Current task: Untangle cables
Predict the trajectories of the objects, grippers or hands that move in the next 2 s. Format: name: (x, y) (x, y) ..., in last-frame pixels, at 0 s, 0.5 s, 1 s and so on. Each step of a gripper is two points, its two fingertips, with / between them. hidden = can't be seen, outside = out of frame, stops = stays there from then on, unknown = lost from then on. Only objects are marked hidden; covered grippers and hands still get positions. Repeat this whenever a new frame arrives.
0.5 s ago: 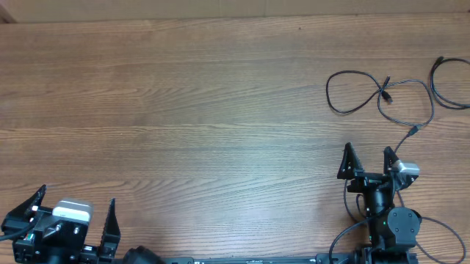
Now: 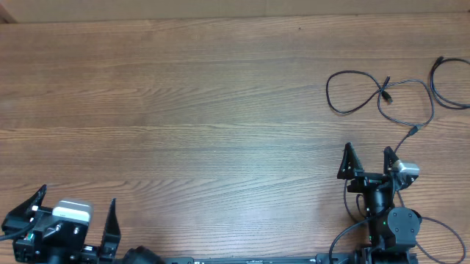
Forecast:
robot's left gripper: (52, 183)/(115, 197) (92, 87)/(160, 107) (100, 130)/(153, 134) (113, 148)/(155, 146) (119, 157)/(159, 154)

